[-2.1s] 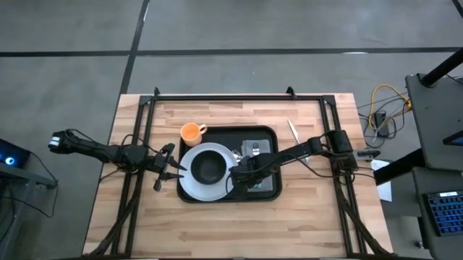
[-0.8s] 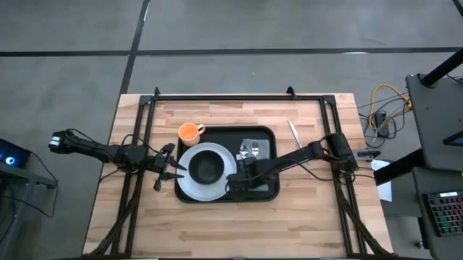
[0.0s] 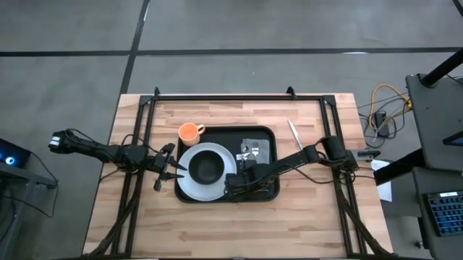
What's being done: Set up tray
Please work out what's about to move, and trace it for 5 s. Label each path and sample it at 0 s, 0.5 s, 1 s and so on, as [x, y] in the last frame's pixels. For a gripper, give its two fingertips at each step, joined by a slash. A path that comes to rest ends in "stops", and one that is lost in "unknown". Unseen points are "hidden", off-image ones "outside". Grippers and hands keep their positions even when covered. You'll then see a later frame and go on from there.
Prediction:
robot's right gripper: [243, 181]/[246, 182] [245, 180]/[249, 181] [244, 180]/[251, 181] [245, 177]/[251, 176] [246, 166]/[251, 164] [267, 151]/[272, 149] [290, 148]/[295, 146] [302, 148]/[306, 146] [299, 147]/[303, 146] [300, 151]/[304, 149] [301, 151]/[303, 150]

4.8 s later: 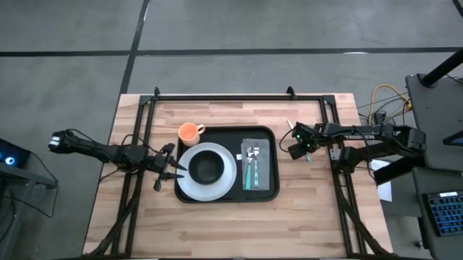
knife with patterned teal handle: [299, 142] [298, 142] [296, 138] [293, 138] [291, 139] [285, 147] [278, 153] [270, 158] [262, 163] stops
robot's right gripper: [300, 151]/[304, 149] [303, 150]/[303, 150] [300, 146]/[300, 146] [298, 145]/[298, 145] [293, 148]/[293, 148] [290, 158]/[291, 158] [275, 164]/[276, 165] [264, 168]/[264, 168] [265, 172]/[265, 172] stops

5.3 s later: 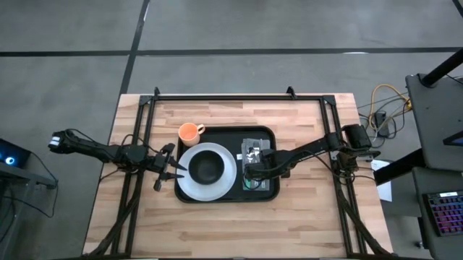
robot's right gripper: [261, 173]/[263, 173] [260, 174]/[265, 174] [256, 172]/[263, 171] [244, 167]/[250, 164] [235, 159]/[238, 153] [237, 163]/[238, 156] [248, 161]/[248, 155] [264, 155]/[265, 149] [279, 155]/[279, 149] [288, 153]/[288, 147] [295, 151]/[295, 145]

